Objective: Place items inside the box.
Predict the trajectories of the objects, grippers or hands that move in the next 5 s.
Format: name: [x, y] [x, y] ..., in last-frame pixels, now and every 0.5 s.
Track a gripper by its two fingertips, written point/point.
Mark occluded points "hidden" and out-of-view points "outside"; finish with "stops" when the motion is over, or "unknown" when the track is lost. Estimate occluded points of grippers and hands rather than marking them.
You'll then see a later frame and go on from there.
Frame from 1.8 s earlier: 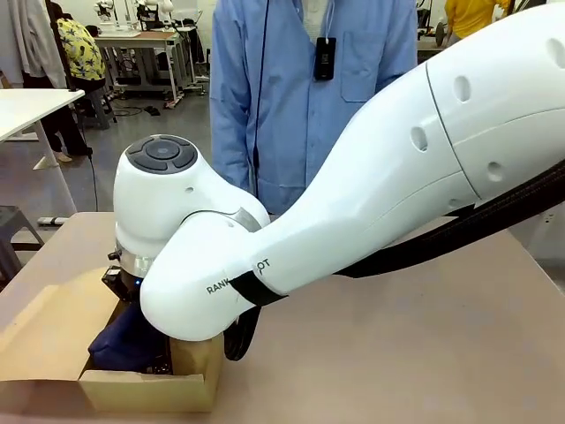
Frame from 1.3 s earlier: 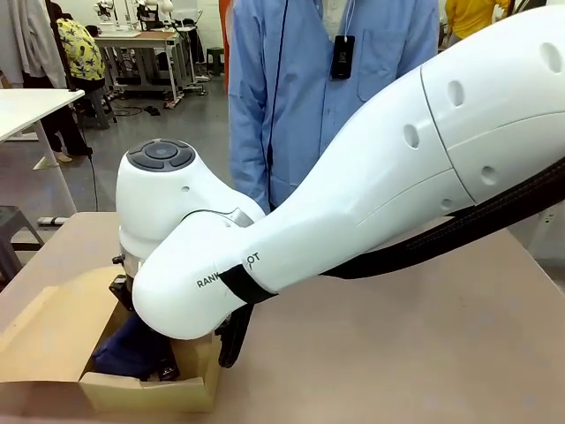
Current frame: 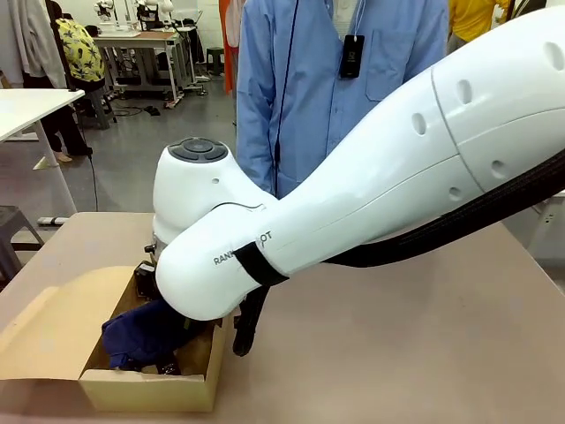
robot's left gripper: outside outside outside outside outside outside outside outside outside outside [22, 213]/[34, 205]
robot's right gripper: [192, 325]/[155, 306] [189, 309]/[146, 280] [194, 295]/[152, 259] [337, 269]/[307, 218] [331, 255]/[301, 202] [423, 202]/[410, 144] outside outside outside stops

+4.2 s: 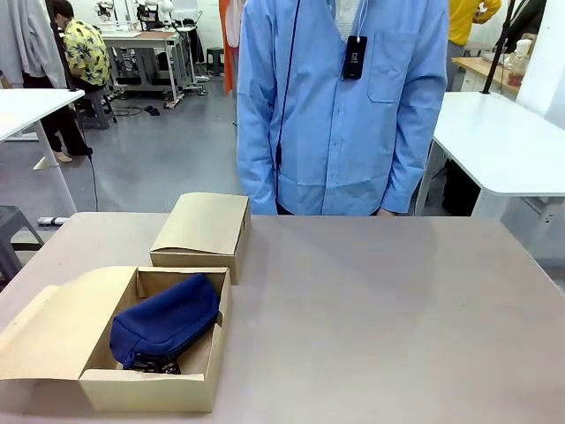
robot's left gripper: outside [6, 181]/[17, 196] [23, 211]/[35, 206] [21, 221]/[43, 210] outside outside outside/[4, 273] [7, 334]/[24, 299] [15, 335]/[30, 300] [28, 345]/[46, 310] [37, 333]/[58, 299]

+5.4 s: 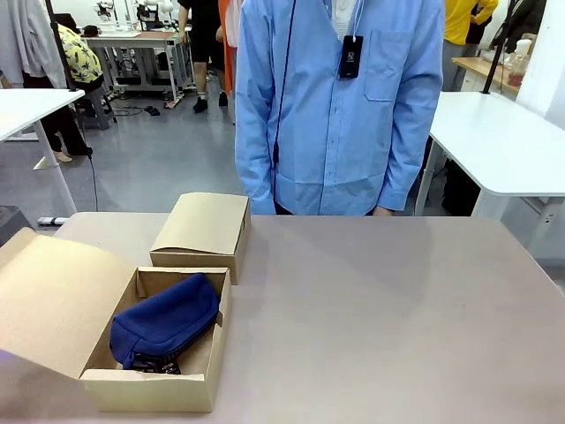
cardboard box with hinged lid: [116, 323] [121, 317] [136, 319] [160, 331] [160, 331] [160, 331] [160, 337] [160, 340] [160, 337] [160, 334] [160, 332]
robot's left gripper: [43, 295]/[61, 264] [39, 276]/[62, 244] [89, 307]/[118, 271] [109, 307]/[135, 270] [109, 307]/[135, 270] [110, 307]/[136, 269] [145, 308]/[171, 269] [163, 331]/[189, 293] [143, 302]/[170, 260] outside/[43, 229] outside

